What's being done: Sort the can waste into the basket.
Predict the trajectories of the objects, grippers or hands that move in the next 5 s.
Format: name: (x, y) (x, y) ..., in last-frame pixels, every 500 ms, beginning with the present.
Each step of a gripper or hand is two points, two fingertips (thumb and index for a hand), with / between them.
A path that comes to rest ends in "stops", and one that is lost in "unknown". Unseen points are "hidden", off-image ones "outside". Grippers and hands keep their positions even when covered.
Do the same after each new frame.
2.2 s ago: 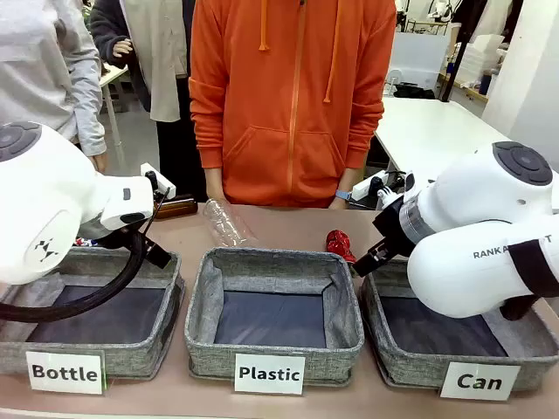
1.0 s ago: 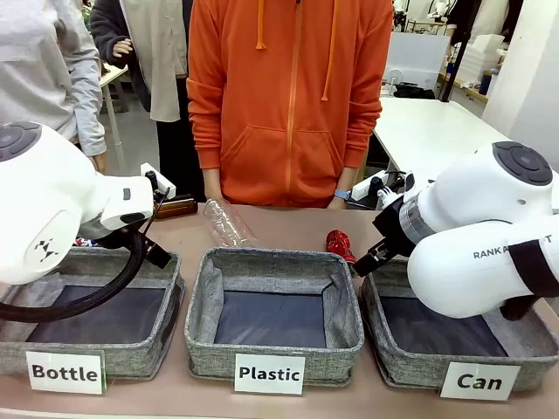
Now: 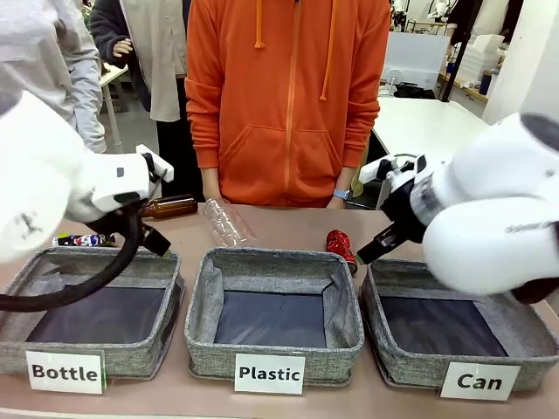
small water bottle with pink label: hidden (404, 208) (404, 208) (404, 208) (402, 208) (361, 196) (320, 219) (296, 271) (254, 321) (244, 321) (244, 321)
hand on the left: (219, 210)/(215, 221) (219, 210)/(215, 221) (219, 210)/(215, 221) (219, 210)/(215, 221) (219, 209)/(215, 220) (220, 208)/(215, 219) (219, 206)/(214, 218) (218, 204)/(212, 216) (216, 204)/(210, 216) (210, 207)/(204, 218) (199, 209)/(194, 219)
hand on the right: (327, 213)/(331, 223) (328, 212)/(333, 223) (333, 210)/(338, 220) (357, 198)/(375, 200) (384, 201)/(409, 196) (362, 204)/(356, 195) (335, 215)/(314, 219) (323, 240)/(311, 267) (315, 221)/(301, 238) (310, 200)/(302, 199) (313, 212)/(318, 222)
robot's left gripper: (167, 257)/(135, 237) (109, 239)/(93, 232) outside/(2, 199) (3, 168)/(4, 202) outside (17, 183)/(5, 205) (56, 184)/(29, 178) (87, 190)/(67, 172) (86, 192)/(66, 174) (91, 200)/(83, 173) (79, 235)/(86, 208)
robot's right gripper: (389, 241)/(359, 260) (456, 226)/(434, 220) (546, 235)/(557, 201) (543, 245)/(557, 209) (552, 245)/outside stops

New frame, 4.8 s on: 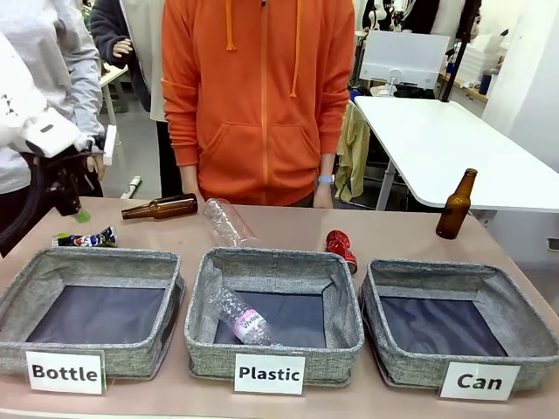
large clear plastic bottle: (231, 228) (231, 228) (231, 228) (231, 228) (231, 228) (234, 227) (240, 209) (249, 180) (295, 251) (296, 299) (286, 310)
crushed dark soda can: (86, 239) (86, 239) (86, 239) (87, 239) (87, 239) (82, 231) (60, 212) (28, 186) (5, 211) (3, 217) (59, 224)
hand on the left: (203, 209)/(197, 219) (194, 209)/(190, 219) (194, 206)/(190, 217) (206, 199)/(200, 211) (244, 169)/(242, 180) (251, 202)/(233, 215) (249, 194)/(244, 214) (241, 158)/(268, 187) (301, 221)/(295, 255) (314, 290)/(294, 314) (311, 282)/(291, 305)
hand on the right: (315, 211)/(321, 221) (310, 213)/(315, 223) (308, 214)/(313, 224) (313, 213)/(317, 224) (325, 215)/(329, 225) (327, 215)/(332, 225) (328, 215)/(332, 225) (327, 215)/(331, 225) (330, 213)/(335, 223) stops
robot's left gripper: (86, 221)/(91, 192) (76, 236)/(81, 212) (87, 247)/(91, 227) (96, 254)/(100, 235) (100, 252)/(101, 247) (100, 247)/(100, 246) (83, 223)/(83, 221) (52, 204)/(54, 202) (15, 244)/(19, 241) (18, 243)/(22, 240) (93, 248)/(96, 244)

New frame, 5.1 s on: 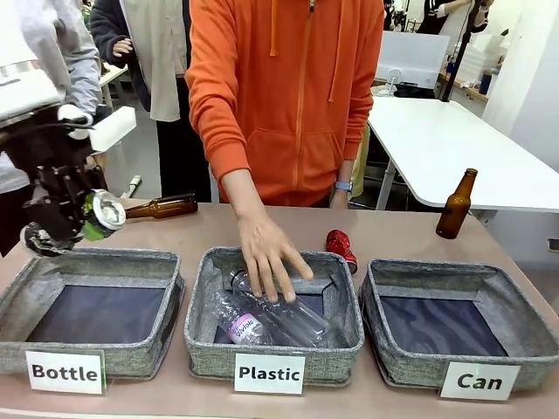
crushed dark soda can: (73, 225) (105, 214) (257, 217) (386, 248) (437, 280) (456, 300) (478, 328) stops
brown glass bottle: (456, 206) (456, 206) (456, 206) (456, 206) (456, 206) hidden hidden (456, 206) (456, 206) (457, 207) (414, 202)
hand on the left: (310, 277)/(291, 300) (264, 203)/(245, 224) (231, 186)/(228, 198) (194, 206)/(190, 217) (187, 209)/(183, 219) (185, 209)/(181, 220) (192, 208)/(187, 219) (204, 205)/(198, 217) (207, 203)/(202, 216) (211, 202)/(206, 215) (213, 202)/(208, 214)
hand on the right: (330, 211)/(335, 222) (324, 214)/(328, 224) (314, 214)/(319, 224) (306, 214)/(311, 224) (303, 213)/(307, 223) (304, 212)/(308, 222) (312, 211)/(316, 221) (342, 210)/(347, 219) (393, 210)/(401, 213) (443, 210)/(455, 208) (413, 204)/(433, 207)
robot's left gripper: (103, 247)/(106, 244) (129, 237)/(132, 233) (274, 242)/(276, 239) (410, 261)/(411, 258) (465, 310)/(466, 306) (464, 310)/(467, 273) (463, 302)/(466, 270) (358, 269)/(370, 241) (200, 202)/(214, 199) (7, 178)/(32, 203) outside
robot's right gripper: (550, 245)/outside (550, 245)/outside (552, 245)/outside outside outside outside outside outside (534, 206)/(544, 175) (479, 223)/(495, 183) (528, 227)/(545, 184)

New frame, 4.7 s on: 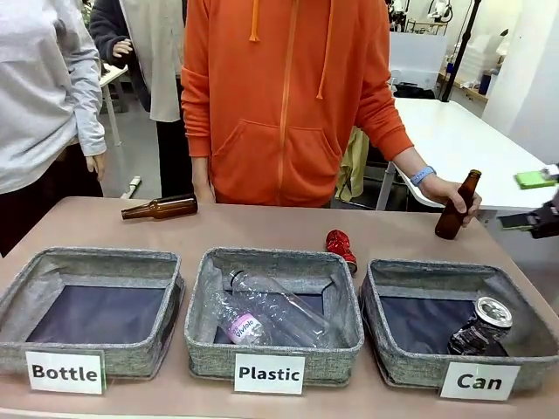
brown glass bottle: (457, 207) (385, 198) (292, 165) (282, 164) (203, 197) (125, 269) (101, 307) (89, 308) (74, 312) (64, 314) (64, 314)
hand on the left: (212, 202)/(207, 215) (214, 202)/(209, 214) (229, 194)/(225, 203) (259, 163)/(255, 188) (214, 187)/(188, 209) (145, 258)/(106, 278) (118, 292)/(82, 315) (141, 223)/(115, 240) (172, 202)/(158, 216) (190, 201)/(184, 213) (187, 202)/(182, 214)
hand on the right: (464, 210)/(477, 206) (379, 199)/(404, 207) (278, 157)/(274, 170) (274, 155)/(269, 176) (296, 178)/(298, 193) (324, 202)/(330, 209) (332, 206)/(338, 213) (326, 209)/(332, 218) (314, 211)/(319, 221) (307, 211)/(312, 222) (309, 212)/(314, 222)
robot's right gripper: (498, 224)/(515, 182) (526, 227)/(543, 185) (522, 228)/(539, 185) (522, 228)/(539, 185) (473, 199)/(447, 167) (429, 211)/(383, 203) (375, 217)/(335, 210) (358, 233)/(321, 227) (360, 246)/(323, 242) (356, 257)/(320, 253) (352, 262)/(326, 262)

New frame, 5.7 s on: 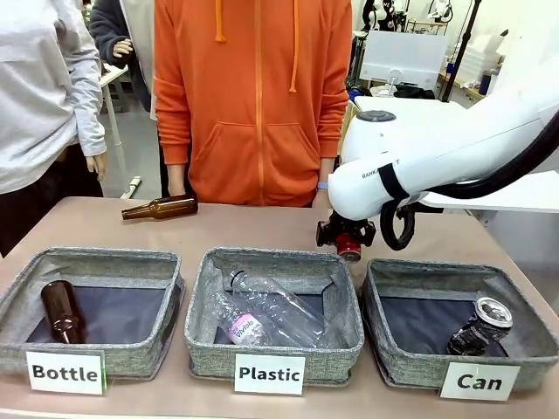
crushed red soda can: (347, 240) (387, 205) (473, 210) (500, 226) (496, 232) (472, 279) (441, 317) stops
brown glass bottle: (162, 208) (162, 208) (163, 208) (175, 203) (223, 169) (255, 141) (190, 203) (123, 303) (122, 304) (115, 306) (107, 308)
hand on the left: (184, 204)/(179, 216) (194, 197)/(184, 206) (171, 191)/(144, 199) (188, 206)/(163, 215) (222, 160)/(230, 173) (241, 128)/(273, 136) (183, 181)/(173, 216) (143, 272)/(112, 305) (144, 259)/(111, 283) (160, 241)/(137, 260) (176, 222)/(162, 237)
hand on the right: (313, 212)/(318, 223) (331, 214)/(335, 224) (334, 215)/(338, 226) (336, 214)/(340, 224) (336, 213)/(340, 224) (335, 213)/(339, 223) (334, 213)/(338, 223) (335, 209)/(341, 220) (332, 208)/(337, 218) (323, 210)/(328, 220) (313, 211)/(318, 222)
robot's right gripper: (340, 256)/(338, 256) (364, 218)/(364, 218) (468, 236)/(468, 236) (492, 255)/(492, 255) (485, 236)/(497, 265) (482, 242)/(490, 263) (478, 234)/(488, 263) (529, 263)/(550, 258) outside outside outside

